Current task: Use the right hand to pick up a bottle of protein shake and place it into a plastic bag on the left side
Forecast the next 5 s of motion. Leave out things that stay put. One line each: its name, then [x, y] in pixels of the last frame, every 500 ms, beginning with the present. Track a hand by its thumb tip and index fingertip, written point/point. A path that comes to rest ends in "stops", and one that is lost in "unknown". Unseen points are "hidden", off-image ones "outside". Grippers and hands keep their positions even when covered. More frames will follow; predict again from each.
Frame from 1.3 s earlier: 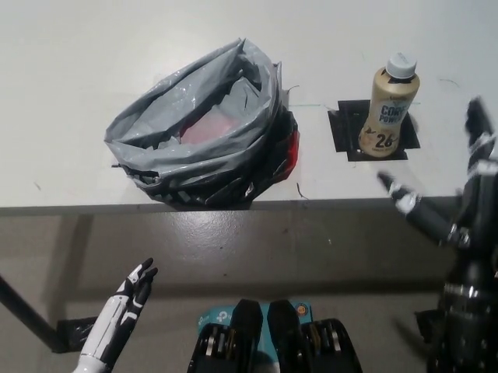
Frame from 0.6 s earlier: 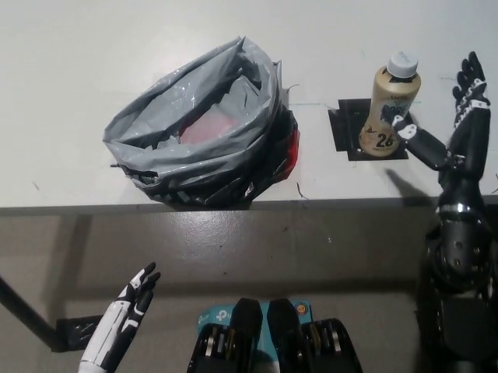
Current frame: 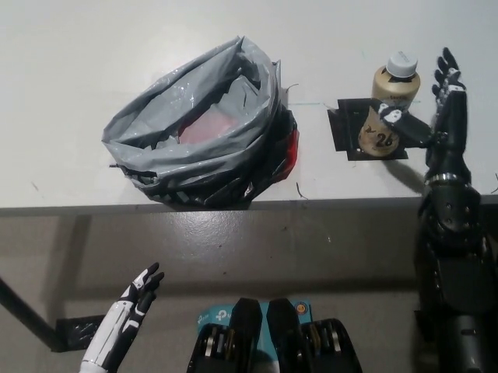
beige protein shake bottle: [390, 107] [395, 101] [411, 89] [383, 43] [244, 20] [168, 35] [180, 54] [199, 85] [213, 116] stops
left robot hand: [157, 264]/[163, 274] [160, 255]/[166, 265] [163, 249]/[169, 259] [167, 247]/[172, 257] [171, 252]/[176, 262] [178, 248]/[183, 258] [182, 236]/[187, 247] [185, 227]/[190, 238] [188, 220]/[193, 231] [188, 211]/[193, 223] [182, 187]/[188, 198]
right robot hand: [372, 102]/[446, 50] [371, 116]/[419, 85] [386, 109]/[425, 98] [357, 55]/[402, 44] [240, 44]/[268, 3] [194, 65]/[182, 11] [213, 72]/[188, 4] [239, 46]/[243, 0] [273, 22]/[318, 0] [355, 97]/[436, 19] [352, 246]/[406, 152]

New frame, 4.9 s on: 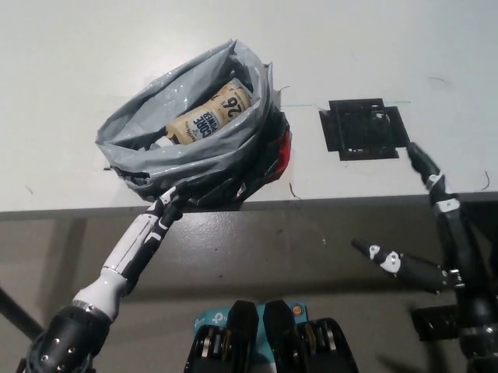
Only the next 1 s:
left robot hand: [183, 184]/[188, 195] [180, 205]/[186, 217] [184, 244]/[189, 254]
right robot hand: [353, 242]/[409, 145] [343, 271]/[384, 203] [337, 321]/[370, 252]

